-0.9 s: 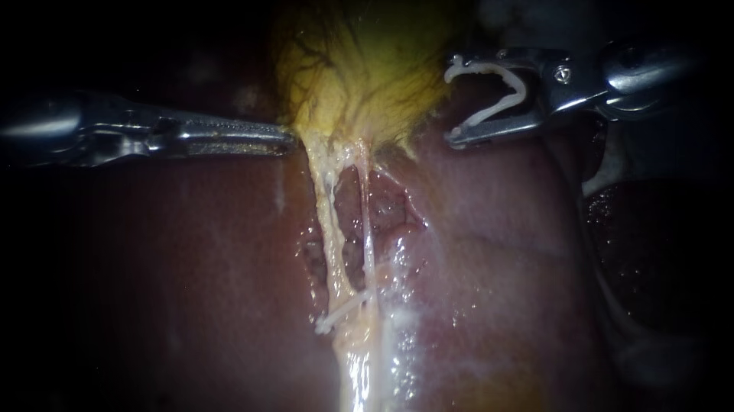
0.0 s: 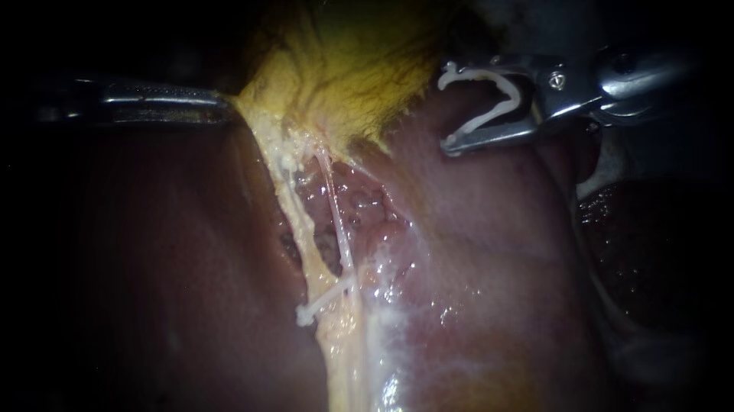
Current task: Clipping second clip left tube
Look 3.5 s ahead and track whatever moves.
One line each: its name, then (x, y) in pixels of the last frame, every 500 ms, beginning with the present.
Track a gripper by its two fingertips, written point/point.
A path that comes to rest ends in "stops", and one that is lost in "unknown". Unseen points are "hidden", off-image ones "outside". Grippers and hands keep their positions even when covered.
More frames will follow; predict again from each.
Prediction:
white surgical clip: (481, 101) (424, 189) (380, 252) (361, 266) (343, 268) (322, 275) (315, 282) (308, 289)
right gripper: (443, 68)/(444, 150) (386, 158)/(395, 236) (343, 223)/(357, 298) (327, 240)/(339, 312) (308, 243)/(322, 313) (286, 254)/(300, 319) (277, 274)/(288, 319) (269, 294)/(275, 318)

